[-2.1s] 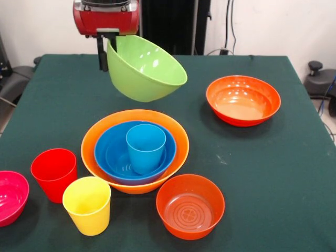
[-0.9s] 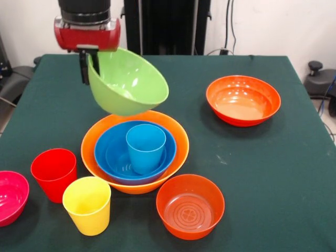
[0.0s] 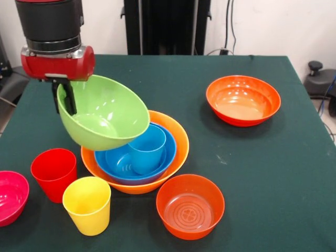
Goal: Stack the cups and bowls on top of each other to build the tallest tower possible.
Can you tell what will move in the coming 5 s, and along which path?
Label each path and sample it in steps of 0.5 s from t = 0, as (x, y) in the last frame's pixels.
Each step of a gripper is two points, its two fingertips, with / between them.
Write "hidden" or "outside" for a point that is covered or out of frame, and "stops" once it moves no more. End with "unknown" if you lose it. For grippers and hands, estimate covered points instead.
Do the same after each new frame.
green bowl: (102, 113) (96, 116) (114, 122) (148, 127) (158, 129) (161, 128) (173, 125) (181, 123) (183, 121) (181, 115) (176, 106)
gripper: (69, 116)/(69, 116) (58, 118)/(58, 118) (73, 125)/(73, 125) (108, 130)/(108, 130) (117, 131)/(117, 131) (123, 130)/(123, 130) (141, 127)/(141, 127) (146, 126)/(146, 126) (150, 125)/(150, 125) (151, 118)/(151, 118) (145, 111)/(145, 111)

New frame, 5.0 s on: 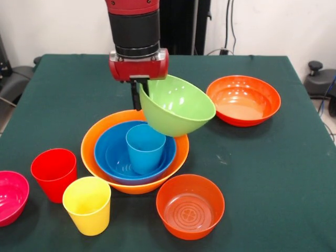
green bowl: (176, 106) (156, 99) (142, 101) (134, 109) (131, 115) (127, 121) (110, 122) (101, 128) (106, 135) (129, 138) (153, 140)
blue cup: (145, 149) (144, 149) (139, 152) (132, 158) (128, 162) stops
gripper: (141, 108)/(141, 108) (119, 103)/(119, 103) (107, 109)/(107, 109) (99, 117)/(99, 117) (99, 122)/(99, 122) (90, 123)/(90, 123) (73, 124)/(73, 124) (66, 132)/(66, 132) (75, 138)/(75, 138) (99, 143)/(99, 143) (121, 149)/(121, 149)

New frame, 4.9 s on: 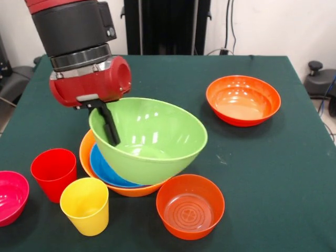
green bowl: (148, 139) (165, 142) (176, 145) (183, 143) (186, 128) (184, 114) (187, 109) (171, 99) (133, 81) (120, 86) (129, 98)
gripper: (107, 145)/(107, 145) (126, 150)/(126, 150) (136, 153)/(136, 153) (144, 153)/(144, 153) (152, 139)/(152, 139) (153, 125)/(153, 125) (162, 119)/(162, 119) (156, 116)/(156, 116) (115, 96)/(115, 96) (96, 97)/(96, 97) (105, 112)/(105, 112)

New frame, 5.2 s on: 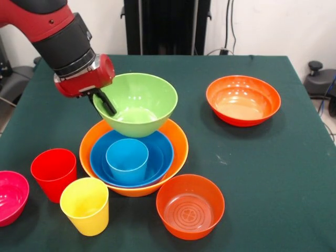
green bowl: (135, 104) (134, 105) (125, 108) (115, 111) (112, 112) (112, 111) (111, 106) (107, 100) (104, 101) (106, 106) (111, 111)
blue cup: (128, 163) (127, 163) (126, 164) (125, 165) (127, 165) (131, 164) (135, 163) (133, 162) (124, 158) (120, 157) (120, 159)
gripper: (112, 117)/(112, 117) (111, 118)/(111, 118) (102, 122)/(102, 122) (90, 125)/(90, 125) (89, 125)/(89, 125) (89, 124)/(89, 124) (88, 119)/(88, 119) (84, 113)/(84, 113) (80, 113)/(80, 113) (82, 118)/(82, 118) (85, 124)/(85, 124)

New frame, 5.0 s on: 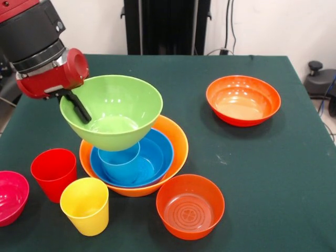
green bowl: (111, 111) (110, 114) (106, 119) (113, 124) (125, 127) (128, 138) (129, 151) (129, 151) (131, 151) stops
gripper: (85, 124)/(85, 124) (84, 127)/(84, 127) (78, 130)/(78, 130) (86, 137)/(86, 137) (100, 140)/(100, 140) (110, 137)/(91, 143) (110, 137)/(91, 143) (104, 132)/(84, 137) (82, 126)/(82, 126) (83, 125)/(83, 125) (91, 123)/(76, 127)

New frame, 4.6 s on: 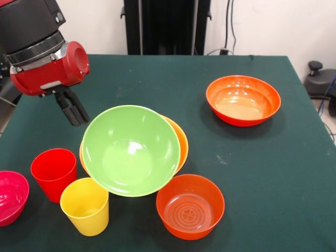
green bowl: (131, 151) (132, 151) (132, 151) (132, 151) (142, 148) (148, 139) (148, 134) (145, 132) (137, 128) (134, 126) (135, 125)
gripper: (83, 125)/(83, 125) (94, 122)/(73, 128) (95, 123)/(73, 128) (104, 126)/(82, 132) (123, 132)/(101, 137) (113, 140)/(113, 140) (111, 139)/(111, 139) (109, 138)/(109, 138) (97, 132)/(97, 132) (94, 130)/(94, 130) (95, 130)/(95, 130)

